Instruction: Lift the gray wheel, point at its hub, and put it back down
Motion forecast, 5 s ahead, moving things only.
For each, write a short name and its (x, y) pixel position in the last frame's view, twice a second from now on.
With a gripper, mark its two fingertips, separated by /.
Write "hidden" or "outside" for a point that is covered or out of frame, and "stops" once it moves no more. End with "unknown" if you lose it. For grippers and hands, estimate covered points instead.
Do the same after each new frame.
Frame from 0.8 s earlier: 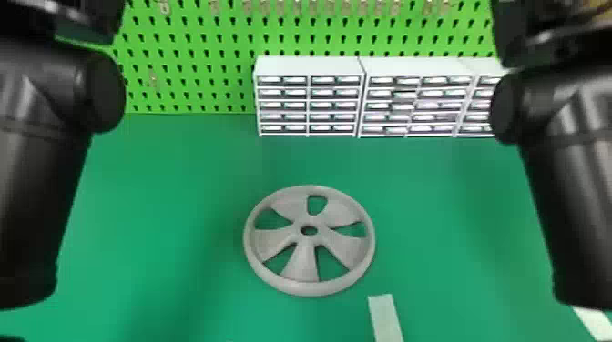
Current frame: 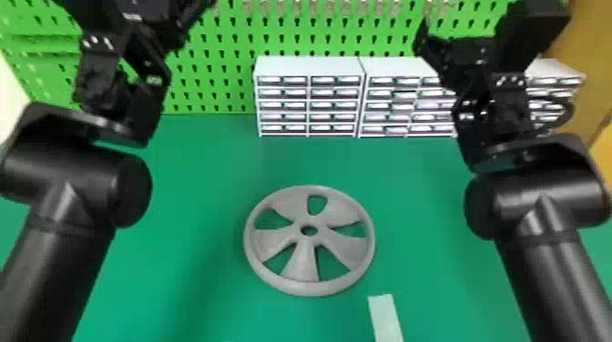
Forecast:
robot's left gripper: outside (159, 31)/(225, 40) (177, 76)/(237, 86) (178, 111)/(234, 120) (178, 118)/(233, 128) (179, 115)/(234, 124) (178, 110)/(233, 119) stops
robot's right gripper: (429, 16)/(501, 14) (405, 69)/(469, 68) (387, 120)/(444, 116) (390, 138)/(445, 135) (387, 138)/(442, 135) (386, 134)/(440, 131) (387, 133)/(442, 129) (390, 133)/(444, 130) (386, 130)/(441, 127) stops

